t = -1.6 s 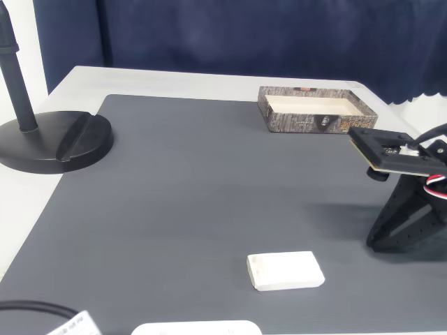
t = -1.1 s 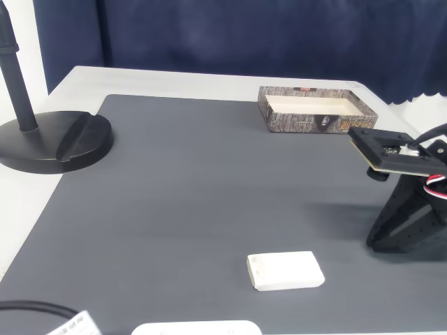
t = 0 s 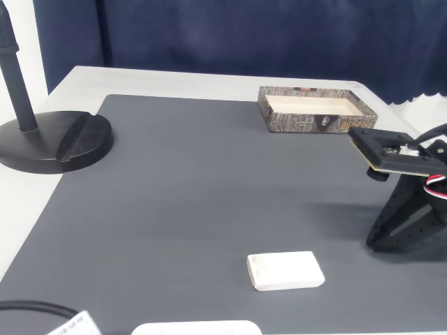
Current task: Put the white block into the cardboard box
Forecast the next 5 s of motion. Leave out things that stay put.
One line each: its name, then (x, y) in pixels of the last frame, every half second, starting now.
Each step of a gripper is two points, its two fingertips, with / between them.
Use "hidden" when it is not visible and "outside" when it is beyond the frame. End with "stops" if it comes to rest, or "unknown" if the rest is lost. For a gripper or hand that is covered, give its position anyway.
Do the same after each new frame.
black robot gripper: (375, 249)/(369, 244) (376, 250)/(370, 245) (378, 251)/(371, 245) (379, 252)/(372, 246) (358, 242)/(352, 236) (337, 232)/(331, 225) (322, 234)/(316, 227) (307, 236)/(300, 229) (296, 241)/(288, 230) (300, 254)/(289, 228) (305, 267)/(290, 225)

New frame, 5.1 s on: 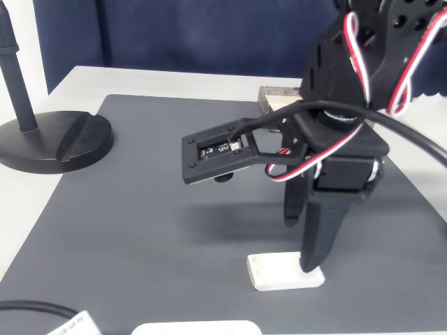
white block: (286, 271) (286, 271) (286, 271) (286, 271) (286, 271) (285, 271) (285, 270) (287, 263) (298, 229) (310, 195) (320, 163)
black robot gripper: (306, 270)/(290, 224) (307, 281)/(289, 233) (300, 291)/(281, 241) (295, 299)/(276, 247) (297, 302)/(278, 251) (293, 298)/(278, 254) (289, 294)/(277, 256) (287, 282)/(279, 251) (297, 245)/(291, 217) (306, 208)/(303, 182) (315, 172)/(313, 150)

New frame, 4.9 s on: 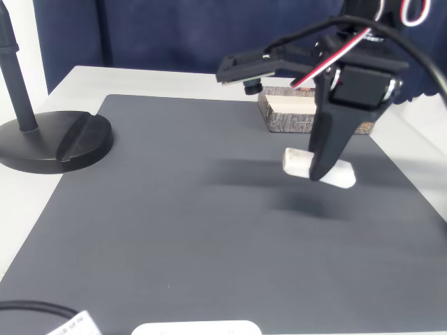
white block: (319, 168) (325, 140) (330, 111) (331, 94) (325, 95) (322, 95) (319, 95) (314, 98) (309, 104) (305, 110) (303, 112)
black robot gripper: (314, 179)/(312, 155) (319, 148)/(318, 129) (324, 117)/(323, 102) (324, 99)/(325, 87) (318, 99)/(319, 87) (320, 100)/(316, 88) (320, 102)/(313, 87) (316, 105)/(308, 89) (314, 110)/(304, 94) (312, 115)/(299, 100) (312, 107)/(301, 94)

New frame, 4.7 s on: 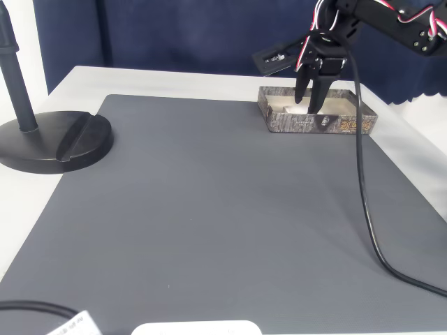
black robot gripper: (311, 117)/(298, 102) (312, 100)/(303, 89) (314, 84)/(309, 76) (321, 83)/(318, 78) (349, 146)/(344, 140) (369, 192)/(363, 186) (385, 226)/(378, 220) (385, 238)/(378, 232) (381, 245)/(374, 239) (378, 249)/(371, 244) (376, 249)/(369, 244)

